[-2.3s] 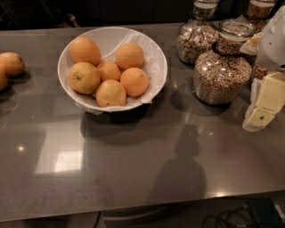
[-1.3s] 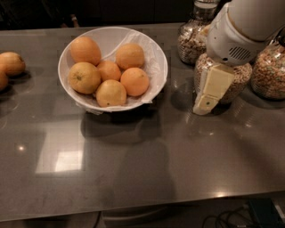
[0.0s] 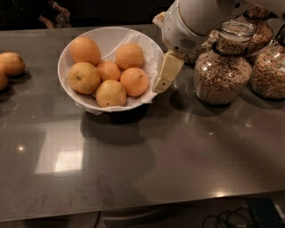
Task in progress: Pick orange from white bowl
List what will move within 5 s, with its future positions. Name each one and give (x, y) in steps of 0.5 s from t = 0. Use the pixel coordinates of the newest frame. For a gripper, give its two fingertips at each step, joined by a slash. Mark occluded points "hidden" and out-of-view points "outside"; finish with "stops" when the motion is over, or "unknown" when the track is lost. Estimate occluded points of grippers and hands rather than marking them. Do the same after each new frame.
robot gripper: (157, 91)/(155, 20) (151, 88)/(149, 20) (144, 85)/(144, 19) (143, 83)/(145, 17) (142, 77)/(146, 12) (142, 75)/(146, 12) (144, 70)/(149, 8) (143, 66)/(148, 13) (140, 59)/(144, 16) (136, 55)/(138, 19) (131, 55)/(131, 22)

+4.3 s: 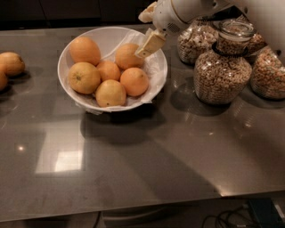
robot gripper: (138, 55)/(140, 18) (133, 55)/(133, 21) (131, 58)/(130, 26) (131, 62)/(131, 31) (134, 63)/(134, 32) (133, 65)/(132, 34) (133, 65)/(131, 37) (132, 63)/(130, 39) (131, 60)/(129, 37) (133, 57)/(130, 31) (135, 53)/(132, 27)

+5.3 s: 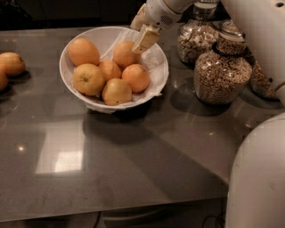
robot gripper: (135, 51)/(132, 27) (129, 58)/(126, 34) (127, 61)/(124, 35) (127, 62)/(125, 36) (127, 62)/(126, 38) (127, 62)/(125, 38) (127, 61)/(124, 38) (127, 61)/(124, 38) (127, 60)/(124, 37) (129, 50)/(126, 35) (131, 41)/(128, 32)

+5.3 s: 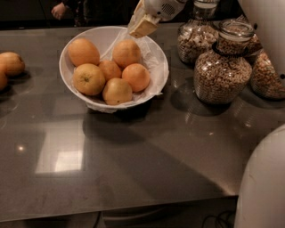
robot gripper: (132, 35)/(129, 31) (132, 35)/(129, 31) (132, 40)/(129, 28) (133, 41)/(129, 27) (125, 37)/(122, 33) (125, 37)/(122, 33) (126, 42)/(124, 38) (134, 57)/(131, 53) (136, 63)/(133, 59) (136, 67)/(133, 63) (137, 82)/(137, 54)

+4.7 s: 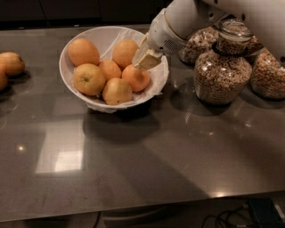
robot gripper: (136, 68)/(133, 64) (137, 82)/(137, 55) (138, 83)/(138, 57) (139, 84)/(139, 58) (139, 85)/(141, 59) (137, 86)/(138, 61) (134, 87)/(136, 61) (134, 87)/(135, 62) stops

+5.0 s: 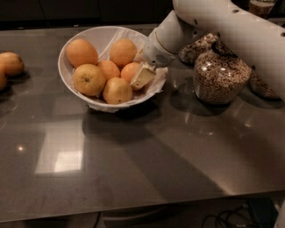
robot gripper: (133, 85)/(134, 62) (135, 78)/(134, 62) (136, 71)/(134, 62) (137, 68)/(135, 59) (136, 72)/(136, 48) (136, 76)/(136, 38) (138, 78)/(138, 39) (138, 83)/(140, 48) (139, 87)/(142, 55) (139, 90)/(143, 59) (136, 92)/(140, 62)

